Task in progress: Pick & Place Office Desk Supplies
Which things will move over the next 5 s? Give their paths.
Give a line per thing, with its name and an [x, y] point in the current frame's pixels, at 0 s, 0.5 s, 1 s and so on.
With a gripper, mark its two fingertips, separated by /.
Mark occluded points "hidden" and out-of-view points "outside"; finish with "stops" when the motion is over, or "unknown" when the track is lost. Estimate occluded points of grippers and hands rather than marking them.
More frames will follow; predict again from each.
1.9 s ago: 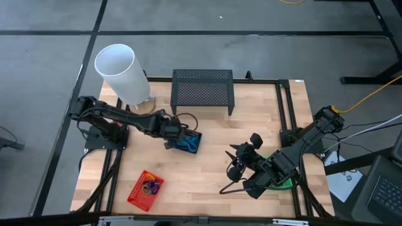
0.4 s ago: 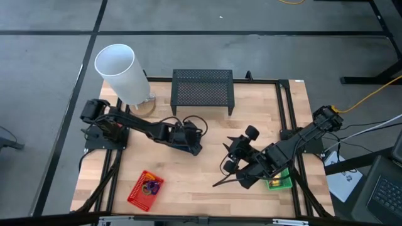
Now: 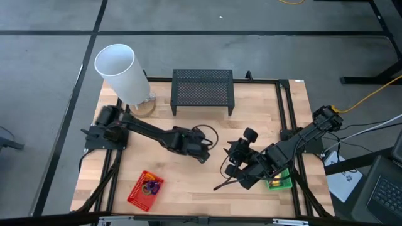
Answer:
black basket with blue items: [187, 141] [186, 138] [188, 134] [182, 140] [174, 134] [172, 110] [184, 93] [183, 81] [180, 78] stops
robot's left gripper: [199, 141]/[203, 146] [197, 143]/[201, 147] [197, 146]/[197, 147] [189, 155]/[189, 155] [169, 150]/[169, 150] [171, 126]/[171, 126] [186, 108]/[186, 108] [180, 90]/[180, 90] [176, 86]/[176, 86] [178, 91]/[178, 91] [178, 95]/[178, 95]
robot's right gripper: [225, 148]/[228, 142] [225, 153]/[228, 147] [224, 153]/[227, 146] [224, 152]/[227, 146] [221, 148]/[225, 142] [221, 137]/[225, 131] [222, 134]/[227, 128] [222, 126]/[227, 120] [219, 123]/[224, 117] stops

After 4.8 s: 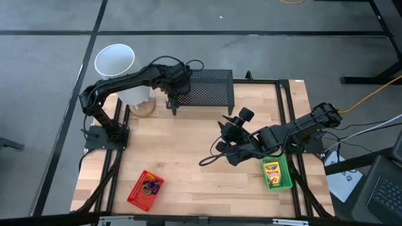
red basket with colorful rings: [146, 190] [146, 190] [146, 190] [146, 190] [146, 190] [146, 190] [146, 190] [146, 190] [146, 190] [146, 190] [154, 181]
robot's left gripper: [178, 93]/[178, 93] [178, 96]/[178, 96] [177, 94]/[177, 95] [181, 88]/[181, 92] [181, 111]/[181, 115] [173, 144]/[172, 152] [150, 177]/[149, 187] [141, 198]/[139, 207] [142, 204]/[141, 212] [142, 202]/[141, 209] [145, 199]/[145, 200]
robot's right gripper: [219, 121]/[223, 115] [219, 121]/[223, 115] [219, 121]/[223, 115] [219, 121]/[223, 115] [219, 121]/[223, 115] [219, 122]/[222, 116] [216, 125]/[220, 119] [209, 134]/[212, 128] [208, 131]/[210, 124] stops

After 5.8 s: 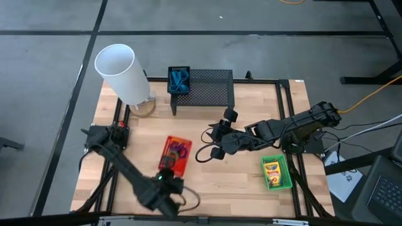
red basket with colorful rings: [175, 156] [196, 132] [208, 117] [209, 106] [208, 92] [206, 83] [205, 79] [203, 81] [202, 81] stops
robot's left gripper: [172, 170]/[172, 170] [192, 147]/[192, 147] [201, 131]/[201, 131] [204, 120]/[204, 121] [201, 103]/[201, 103] [204, 94]/[204, 94] [203, 90]/[203, 90] [202, 93]/[202, 93] stops
robot's right gripper: [207, 132]/[209, 125] [220, 157]/[220, 148] [258, 184]/[256, 174] [266, 170]/[264, 162] [270, 177]/[268, 168] [271, 176]/[269, 167] [272, 177]/[269, 168] [273, 179]/[270, 171] stops

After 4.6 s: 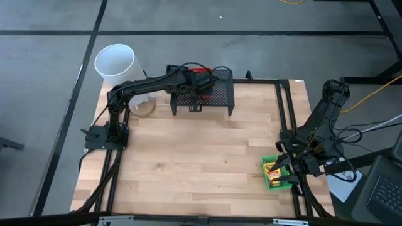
robot's left gripper: [199, 94]/[199, 94] [201, 91]/[201, 94] [202, 88]/[202, 94] [204, 77]/[205, 82] [176, 70]/[176, 70] [177, 79]/[177, 79] [173, 85]/[173, 86] [178, 85]/[178, 85] [180, 84]/[180, 84] stops

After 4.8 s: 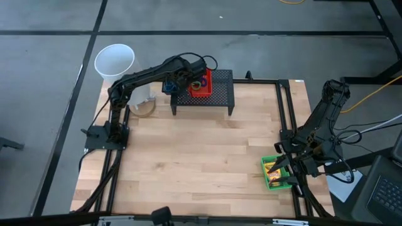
robot's left gripper: [181, 83]/[181, 83] [184, 84]/[184, 84] [186, 84]/[186, 84] [188, 85]/[188, 85] [185, 81]/[185, 81] [183, 72]/[183, 72] [185, 75]/[185, 75] [186, 74]/[186, 74] [188, 74]/[188, 74] [186, 73]/[186, 73] [186, 72]/[186, 72]

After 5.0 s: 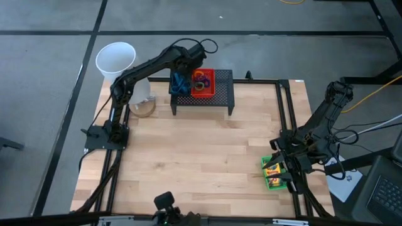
robot's left gripper: [186, 72]/[186, 72] [207, 79]/[207, 79] [208, 123]/[208, 123] [194, 146]/[194, 146] [175, 158]/[175, 158] [167, 164]/[167, 165] [163, 173]/[162, 176] stops
robot's right gripper: [267, 177]/[264, 169] [267, 177]/[263, 169] [267, 177]/[263, 169] [244, 162]/[244, 154] [237, 154]/[238, 146] [235, 142]/[237, 137] [246, 148]/[249, 145] [249, 157]/[255, 152] [240, 156]/[245, 150] [255, 155]/[262, 150] [278, 163]/[287, 160]

